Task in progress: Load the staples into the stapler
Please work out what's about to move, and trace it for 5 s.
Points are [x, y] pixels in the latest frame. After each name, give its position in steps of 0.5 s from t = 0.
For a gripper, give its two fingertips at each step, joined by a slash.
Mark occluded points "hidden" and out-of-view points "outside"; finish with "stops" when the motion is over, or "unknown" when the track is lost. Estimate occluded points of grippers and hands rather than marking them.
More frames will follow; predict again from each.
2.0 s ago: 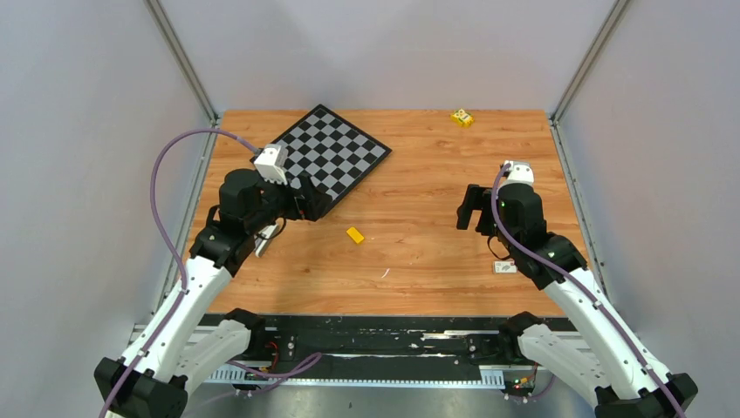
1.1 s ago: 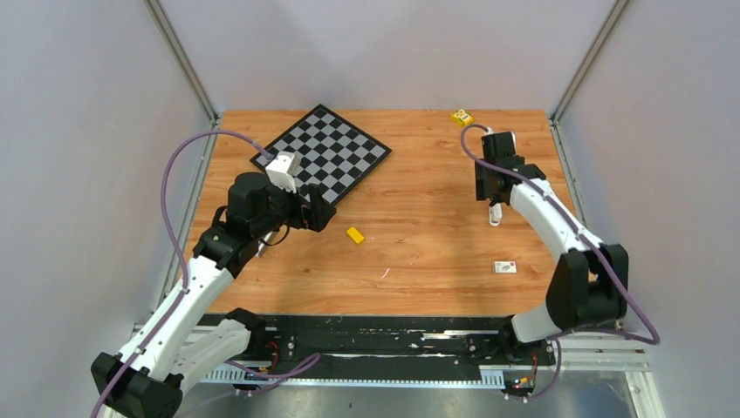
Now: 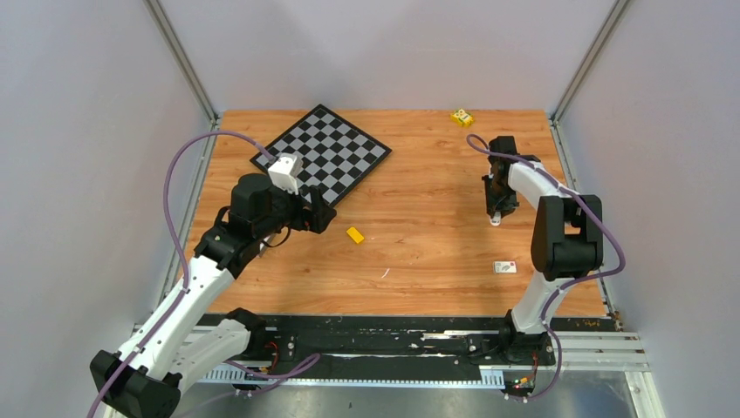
small white stapler: [495, 214] [458, 207] [408, 208] [394, 212] [395, 214] [395, 214] [395, 214] [394, 215] stops
robot's left gripper: [307, 203]/[335, 210] [314, 203]/[338, 205] [350, 206]/[367, 204] [376, 209]/[387, 209] [385, 214]/[393, 214] [387, 218]/[396, 218] [392, 220]/[395, 220] [390, 221]/[394, 221] [390, 221]/[393, 221] [386, 222]/[389, 222] [380, 231]/[384, 234]
robot's right gripper: [493, 217]/[500, 216] [458, 210]/[465, 210] [406, 215]/[411, 215] [397, 215]/[402, 216] [398, 219]/[403, 220] [397, 218]/[402, 219] [397, 220]/[402, 220] [395, 222]/[404, 223] [393, 224]/[402, 224] [397, 226]/[401, 226] [406, 220]/[410, 220]

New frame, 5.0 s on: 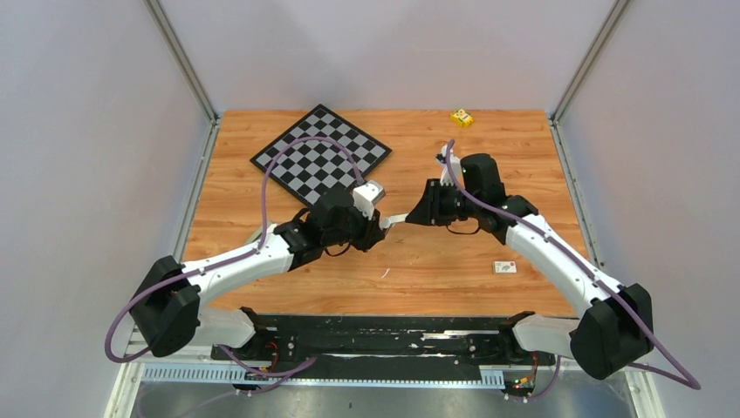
small white stapler: [392, 221] [397, 227] [398, 218] [401, 217] [411, 211] [432, 200] [443, 199] stops
grey and white stapler: [262, 239] [262, 239] [262, 239] [262, 239] [262, 239] [262, 239] hidden [262, 239] [264, 240] [278, 249] [286, 252]
robot's left gripper: [380, 232]/[384, 235] [382, 237]/[386, 240] [396, 228]/[400, 229] [400, 226]/[403, 228] [383, 224]/[406, 233] [348, 230]/[378, 238] [316, 227]/[346, 226] [252, 224]/[282, 209] [241, 241]/[264, 224] [270, 244]/[281, 234] [275, 247]/[288, 236]
robot's right gripper: [407, 219]/[411, 218] [410, 208]/[419, 208] [403, 209]/[420, 209] [399, 214]/[407, 215] [403, 202]/[410, 203] [435, 189]/[442, 191] [439, 200]/[447, 202] [437, 199]/[456, 205] [426, 202]/[448, 208] [422, 193]/[442, 199] [375, 208]/[392, 207]

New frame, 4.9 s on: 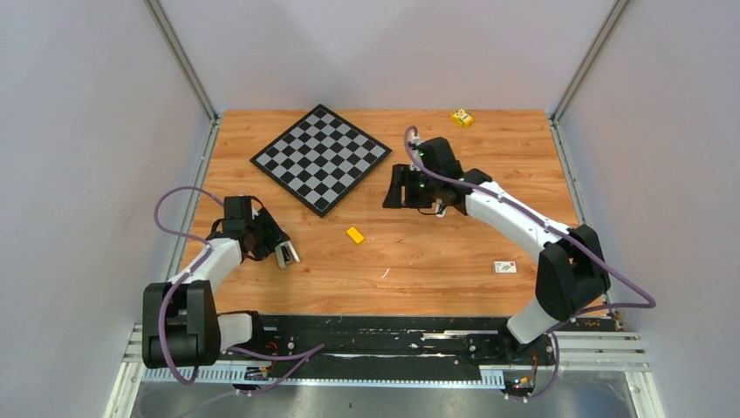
grey and white stapler: [287, 253] [284, 249] [284, 249] [287, 248] [300, 241] [316, 216] [324, 210] [326, 211] [342, 214] [350, 215] [349, 220]
robot's left gripper: [275, 247]/[288, 237] [262, 238]/[277, 226] [251, 237]/[269, 224] [256, 242]/[273, 230] [265, 242]/[284, 228] [291, 222]/[307, 210] [319, 220]/[329, 212] [326, 220]/[331, 216] [325, 219]/[330, 216] [323, 210]/[329, 208] [322, 212]/[329, 210]
robot's right gripper: [383, 205]/[401, 205] [315, 235]/[328, 230] [292, 249]/[301, 244] [293, 254]/[298, 251] [301, 251]/[301, 251] [331, 216]/[332, 216] [333, 219]/[334, 219] [335, 218]/[336, 218] [355, 224]/[356, 223] [364, 226]/[365, 225] [366, 237]/[366, 236]

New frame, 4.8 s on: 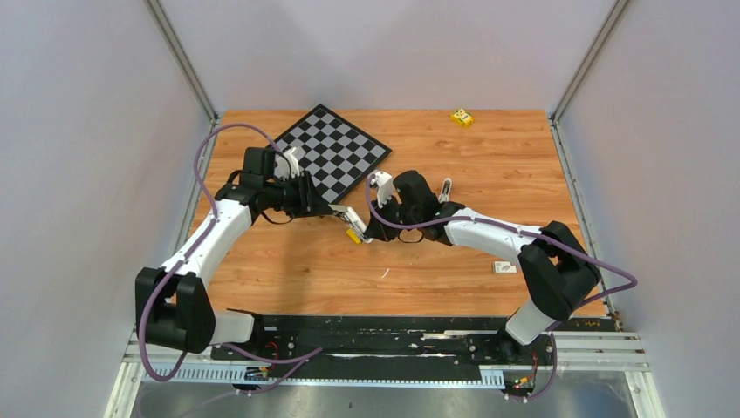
grey and white stapler: [351, 221] [345, 219] [335, 218] [330, 220] [332, 222] hidden hidden hidden [370, 202] stops
robot's left gripper: [323, 211]/[329, 209] [322, 213]/[329, 212] [310, 205]/[318, 204] [309, 211]/[317, 208] [312, 213]/[320, 210] [309, 206]/[320, 201] [295, 185]/[311, 177] [293, 208]/[310, 201] [300, 216]/[325, 211] stops
robot's right gripper: [366, 234]/[366, 233] [366, 238]/[367, 237] [362, 238]/[368, 233] [331, 241]/[345, 223] [322, 228]/[332, 211] [328, 224]/[333, 216] [362, 204]/[367, 200] [363, 205]/[369, 199] [368, 199]/[389, 188] [434, 203]/[466, 211] [494, 226]/[520, 247]

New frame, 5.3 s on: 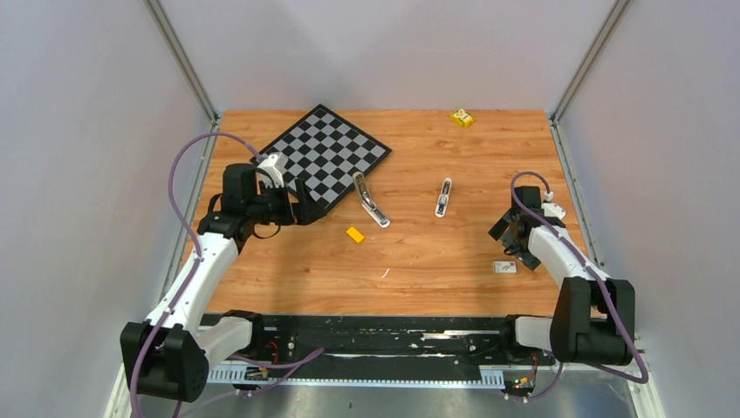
small white staple box: [505, 267] [496, 268] [487, 270] [450, 279] [434, 284] [434, 284] [436, 284] [435, 284] [432, 284] stops
robot's left gripper: [301, 211]/[325, 211] [297, 214]/[322, 212] [311, 221]/[330, 219] [355, 242]/[368, 246] [390, 258]/[401, 274] [417, 268]/[422, 290] [431, 276]/[434, 295] stops
robot's right gripper: [500, 239]/[525, 261] [491, 243]/[517, 263] [473, 249]/[496, 265] [432, 267]/[455, 276] [426, 275]/[441, 280] [437, 269]/[449, 274] [439, 273]/[448, 277] [437, 279]/[444, 283] [434, 277]/[440, 281] [433, 277]/[438, 280] [431, 281]/[435, 283]

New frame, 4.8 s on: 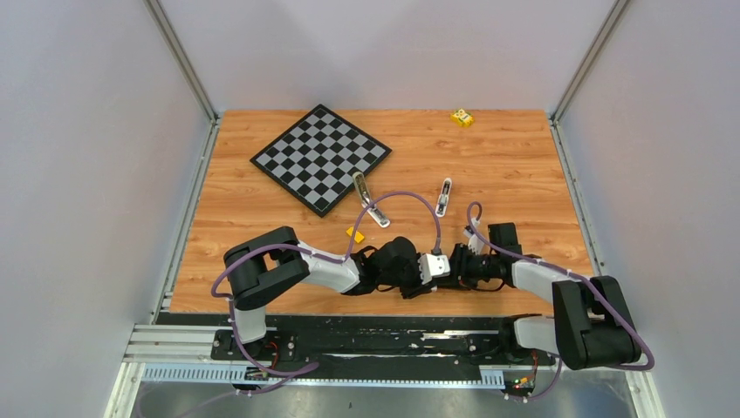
robot's left gripper: [429, 281]/[431, 291] [429, 281]/[431, 291] [429, 281]/[432, 291] [418, 277]/[422, 296] [412, 275]/[416, 293] stops

